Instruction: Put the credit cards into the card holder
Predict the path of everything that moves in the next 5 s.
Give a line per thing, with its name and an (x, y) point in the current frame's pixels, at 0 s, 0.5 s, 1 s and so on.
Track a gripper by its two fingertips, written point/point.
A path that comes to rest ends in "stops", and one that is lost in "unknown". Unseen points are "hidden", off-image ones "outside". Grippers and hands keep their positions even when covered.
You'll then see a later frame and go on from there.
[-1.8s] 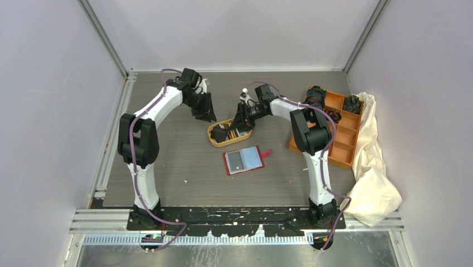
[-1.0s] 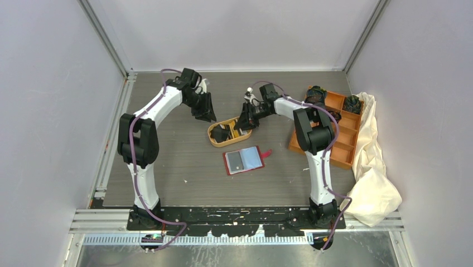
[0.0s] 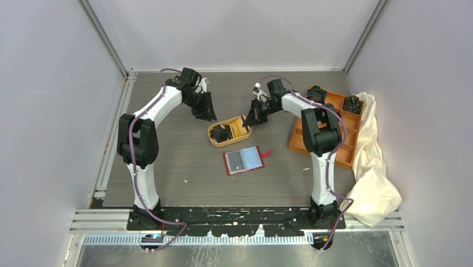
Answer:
orange card with black stripe: (239, 127) (246, 117) (250, 128) (246, 140) (240, 149) (239, 150) (238, 154) (237, 158) (239, 167) stops
robot's left gripper: (212, 120)/(216, 119) (210, 103)/(216, 103) (208, 119)/(217, 119) (224, 156)/(231, 168) (230, 162)/(238, 172) (238, 154)/(242, 159) (241, 157)/(241, 157) (238, 164)/(238, 165) (237, 172)/(237, 173) (238, 173)/(238, 174) (228, 164)/(234, 171)
robot's right gripper: (244, 126)/(244, 126) (249, 117)/(249, 117) (253, 126)/(253, 126) (249, 142)/(249, 141) (243, 149)/(243, 149) (241, 152)/(241, 152) (241, 153)/(241, 152) (248, 159)/(248, 150) (246, 163)/(245, 156) (244, 162)/(244, 160) (246, 155)/(246, 155)

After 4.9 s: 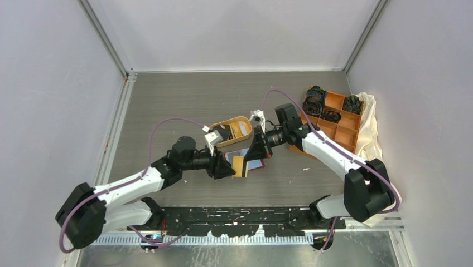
orange card with black stripe: (239, 166) (248, 156) (249, 155) (248, 155) (247, 157) (246, 159) (245, 160) (244, 161) (244, 161) (243, 160) (240, 160)
robot's left gripper: (231, 166)/(235, 171) (212, 172)/(223, 173) (213, 171)/(224, 170) (216, 167)/(225, 166) (219, 165)/(227, 164) (223, 162)/(229, 162) (226, 161)/(231, 161) stops
robot's right gripper: (245, 158)/(245, 158) (253, 150)/(253, 150) (254, 149)/(254, 149) (253, 149)/(253, 149) (252, 150)/(252, 150) (250, 152)/(251, 152) (250, 155)/(251, 155) (250, 157)/(250, 157) (250, 155)/(250, 155) (248, 153)/(248, 153) (245, 154)/(245, 154)

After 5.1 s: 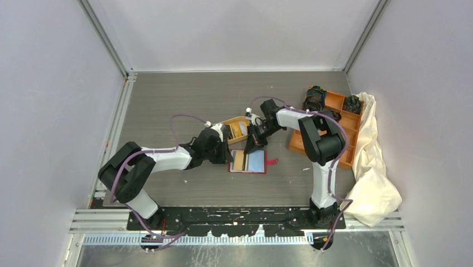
robot's left gripper: (229, 160)/(233, 160) (225, 161)/(231, 162) (236, 164)/(242, 165) (249, 165)/(254, 167) (250, 162)/(256, 164) (246, 159)/(254, 162) (243, 159)/(251, 163) (225, 157)/(233, 160) (216, 160)/(222, 160) (223, 160)/(227, 160) (223, 166)/(226, 166)

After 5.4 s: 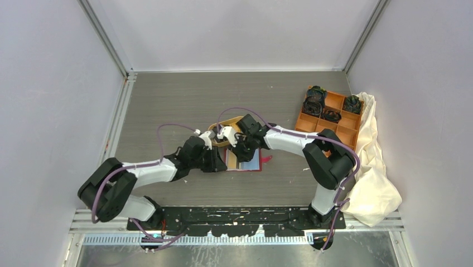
robot's left gripper: (222, 167)/(227, 167) (215, 164)/(220, 163) (221, 161)/(225, 161) (225, 163)/(228, 163) (221, 167)/(226, 167) (225, 164)/(231, 164) (226, 164)/(231, 164) (213, 155)/(222, 157) (202, 123)/(216, 128) (190, 137)/(203, 144) (189, 136)/(203, 144)
robot's right gripper: (239, 161)/(240, 159) (242, 157)/(243, 156) (241, 157)/(241, 157) (238, 158)/(239, 157) (240, 155)/(243, 153) (239, 158)/(242, 156) (238, 159)/(240, 158) (245, 144)/(249, 139) (224, 111)/(234, 102) (225, 128)/(232, 127) (225, 131)/(230, 131)

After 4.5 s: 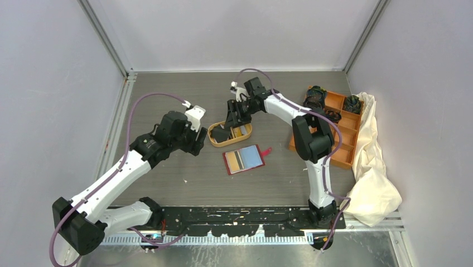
black card: (220, 133) (220, 133) (220, 133) (219, 130) (219, 123) (225, 120) (229, 118) (225, 123) (223, 126) (227, 142) (230, 155)
robot's left gripper: (190, 137)/(203, 144) (189, 136)/(203, 144) (189, 136)/(203, 144) (189, 136)/(203, 144) (189, 136)/(202, 144) (201, 140)/(214, 146) (221, 140)/(226, 139) (224, 131)/(226, 130) (225, 129)/(226, 129) (229, 148)/(229, 148) (233, 162)/(233, 163)
robot's right gripper: (225, 128)/(232, 127) (225, 131)/(230, 131) (226, 132)/(226, 132) (225, 128)/(225, 128) (227, 121)/(227, 121) (233, 111)/(234, 112) (239, 119)/(239, 119) (235, 123)/(235, 123) (233, 127)/(233, 127) (235, 144)/(235, 138) (231, 154)/(231, 153)

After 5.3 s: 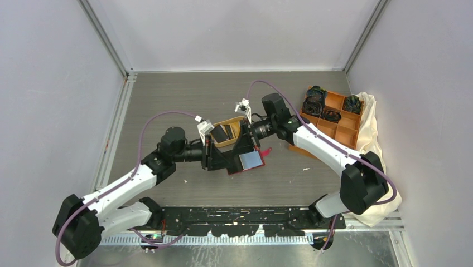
orange card with black stripe: (234, 162) (234, 162) (234, 162) (234, 162) (234, 162) (234, 162) (232, 163) (227, 166) (222, 170) stops
black card: (232, 162) (232, 160) (232, 160) (227, 163) (223, 169) (223, 171) (223, 170) (221, 169) (219, 167) (218, 169) (217, 171)
red card holder: (244, 160) (244, 160) (244, 160) (244, 160) (244, 160) (244, 160) (241, 162) (236, 165) (231, 168) stops
robot's left gripper: (230, 161)/(232, 164) (225, 155)/(227, 160) (226, 152)/(228, 155) (225, 157)/(226, 157) (219, 166)/(219, 166) (219, 168)/(220, 168) (223, 165)/(223, 164) (223, 161)/(223, 161) (219, 162)/(219, 162) (214, 165)/(214, 165) (216, 166)/(217, 166)
robot's right gripper: (231, 154)/(231, 154) (230, 152)/(230, 152) (230, 152)/(230, 152) (235, 151)/(235, 148) (262, 165)/(260, 149) (265, 161)/(263, 148) (262, 162)/(256, 150) (256, 167)/(250, 156) (252, 170)/(245, 161) stops

